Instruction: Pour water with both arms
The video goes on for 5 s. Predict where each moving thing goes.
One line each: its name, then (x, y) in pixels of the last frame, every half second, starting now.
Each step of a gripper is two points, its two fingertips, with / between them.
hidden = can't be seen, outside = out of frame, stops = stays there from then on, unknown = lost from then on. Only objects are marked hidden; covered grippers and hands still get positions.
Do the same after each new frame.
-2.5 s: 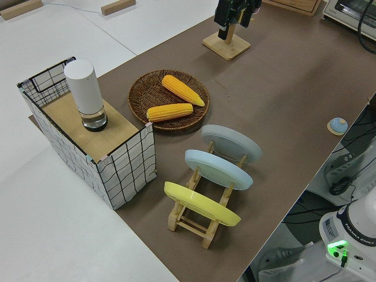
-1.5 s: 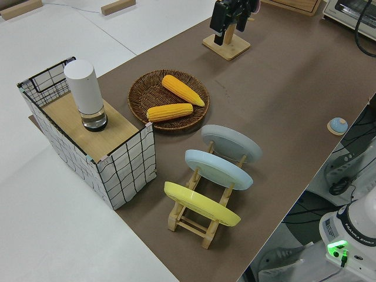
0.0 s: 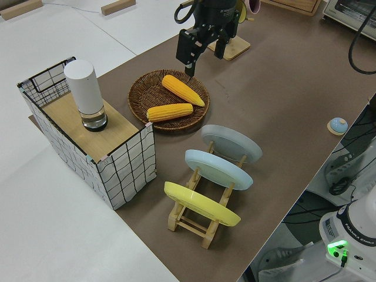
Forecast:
robot's left gripper: (218, 57)/(192, 73) (200, 72)/(168, 88) (168, 86)/(133, 103) (140, 78)/(105, 97) (117, 82)/(83, 103) (106, 82)/(72, 102) (99, 82)/(67, 101) (99, 85)/(68, 105) (99, 86)/(69, 106) (100, 90)/(70, 110) (94, 93)/(74, 107)
robot's right gripper: outside outside outside outside outside outside outside/(251, 0) outside outside outside outside

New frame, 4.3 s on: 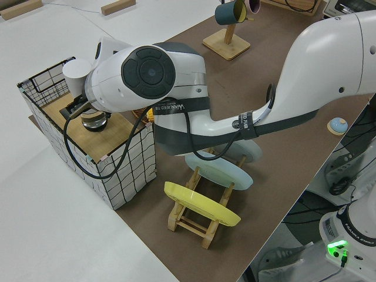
white and clear water bottle: (86, 96) (86, 96) (86, 96) (85, 96) (85, 96) (85, 96) (84, 94) (83, 92) (82, 89) (82, 84) (84, 82)
pink mug: (251, 4) (252, 2) (253, 1) (254, 1) (255, 0) (255, 0) (255, 0) (254, 0) (255, 0) (256, 0) (259, 0)
robot's left gripper: (100, 89)/(70, 109) (94, 93)/(74, 107) (94, 93)/(74, 107) (94, 93)/(74, 107) (94, 93)/(74, 107) (94, 93)/(74, 106) (94, 93)/(74, 106) (92, 93)/(71, 106) (92, 86)/(71, 99) (91, 84)/(70, 97) (93, 82)/(72, 95)

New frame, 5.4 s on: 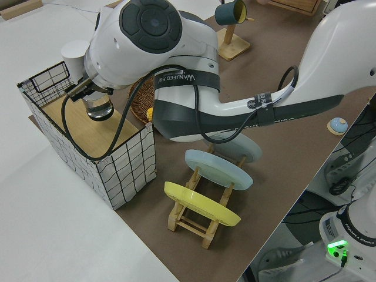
white and clear water bottle: (88, 81) (98, 63) (117, 49) (149, 39) (181, 39) (214, 55) (227, 60) (240, 65) (241, 67) (242, 69) (242, 70)
pink mug: (262, 0) hidden hidden hidden hidden (281, 34) (269, 49) (258, 63) (252, 70) (249, 76) (247, 77)
robot's left gripper: (98, 80)/(77, 94) (107, 64)/(86, 79) (121, 46)/(100, 62) (158, 24)/(139, 40) (189, 42)/(173, 57) (218, 57)/(205, 71) (234, 66)/(220, 79) (247, 66)/(233, 79) (248, 69)/(235, 81) (248, 71)/(234, 83) (247, 73)/(234, 84)
robot's right gripper: outside outside outside outside (299, 5)/(298, 5) (291, 32)/(290, 32) (272, 59)/(271, 59) (264, 66)/(263, 66) (259, 73)/(258, 73) (255, 74)/(254, 74) (255, 75)/(252, 74)

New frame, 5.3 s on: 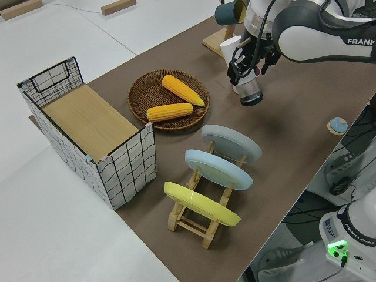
white and clear water bottle: (241, 71) (242, 70) (243, 69) (250, 67) (258, 65) (264, 67) (267, 72) (270, 78) (271, 77) (270, 78) (269, 79)
robot's left gripper: (247, 73)/(234, 83) (247, 74)/(234, 84) (248, 72)/(235, 81) (249, 71)/(236, 79) (257, 71)/(244, 79) (272, 65)/(258, 73) (277, 71)/(263, 77) (274, 80)/(261, 86) (277, 80)/(263, 87) (275, 82)/(261, 89) (274, 82)/(261, 88)
robot's right gripper: (260, 74)/(247, 73) (263, 70)/(244, 69) (270, 56)/(250, 55) (281, 30)/(265, 34) outside outside outside outside outside stops

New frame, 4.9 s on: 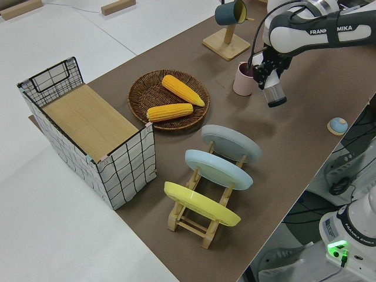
white and clear water bottle: (269, 79) (269, 80) (269, 80) (269, 80) (269, 80) (268, 80) (268, 79) (268, 79) (267, 78) (265, 76) (263, 74)

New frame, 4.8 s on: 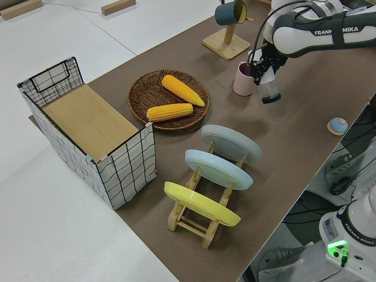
white and clear water bottle: (264, 75) (262, 72) (259, 68) (233, 49) (202, 29) (170, 16) (132, 37) (96, 57) (83, 75) (80, 87) (79, 94)
robot's left gripper: (269, 77)/(256, 84) (270, 77)/(257, 84) (264, 71)/(253, 79) (248, 59)/(237, 68) (218, 27)/(208, 38) (168, 7)/(157, 18) (124, 27)/(108, 40) (105, 57)/(85, 72) (92, 74)/(70, 89) (86, 87)/(65, 101) (87, 94)/(67, 108)

